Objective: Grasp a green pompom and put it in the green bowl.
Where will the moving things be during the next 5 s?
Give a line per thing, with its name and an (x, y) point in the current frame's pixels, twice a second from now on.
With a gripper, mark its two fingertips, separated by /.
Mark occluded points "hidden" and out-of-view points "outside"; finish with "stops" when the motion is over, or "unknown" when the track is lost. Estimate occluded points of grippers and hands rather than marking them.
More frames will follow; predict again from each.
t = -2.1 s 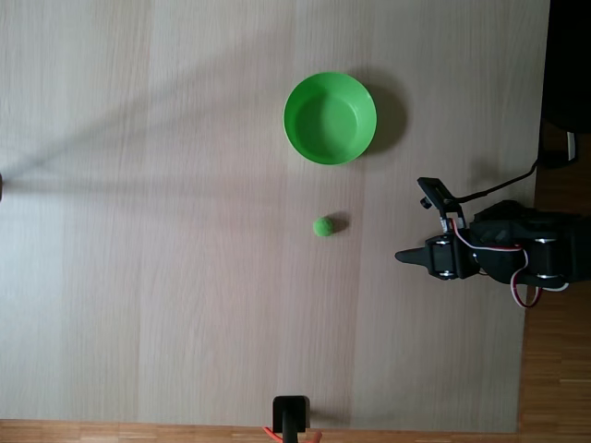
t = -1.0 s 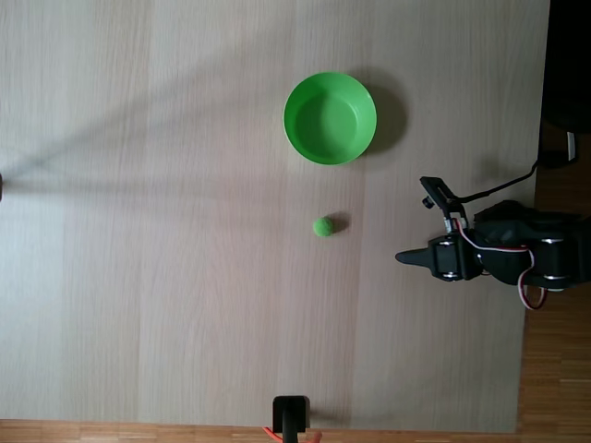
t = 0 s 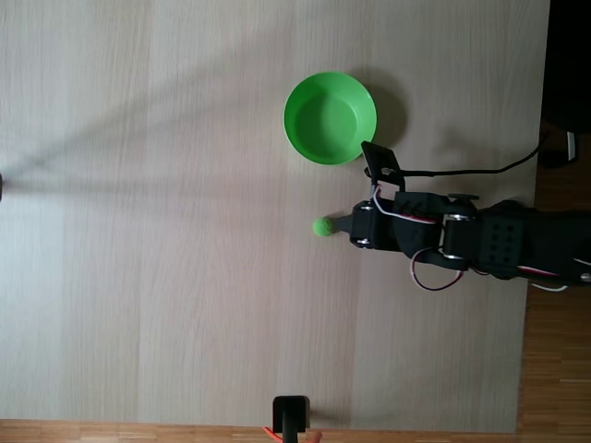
green pompom: (322, 226) (322, 226) (296, 209) (275, 213) (274, 214) (273, 215) (273, 215) (273, 215) (273, 215) hidden hidden
gripper: (340, 221)/(336, 220) (327, 228)/(304, 226) (330, 227)/(308, 226) (327, 214)/(305, 210) (303, 203)/(280, 197) (303, 214)/(279, 211) (295, 215)/(269, 212) (293, 216)/(267, 213) (294, 216)/(269, 213) (287, 215)/(262, 212) (292, 211)/(267, 208)

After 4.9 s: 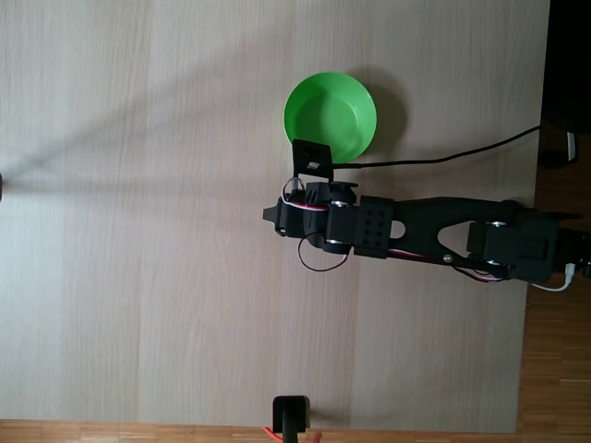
green pompom: hidden (277, 215) (278, 215) (284, 214) (284, 209) (284, 209) (285, 211) (286, 224) (287, 237) (288, 245) hidden
gripper: (291, 215)/(267, 212) (293, 205)/(269, 200) (292, 211)/(268, 208) (292, 211)/(278, 209) (293, 206)/(279, 204) (292, 198)/(277, 195) (296, 194)/(280, 191) (318, 134)/(310, 131) (317, 137)/(312, 135) (299, 213)/(273, 216) (304, 234)/(279, 240)

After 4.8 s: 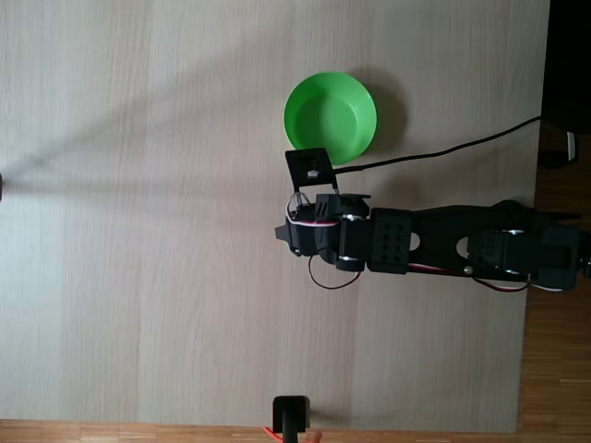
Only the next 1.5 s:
gripper: (303, 226)/(278, 230) (306, 235)/(282, 240) (309, 234)/(285, 239) (311, 234)/(288, 238)

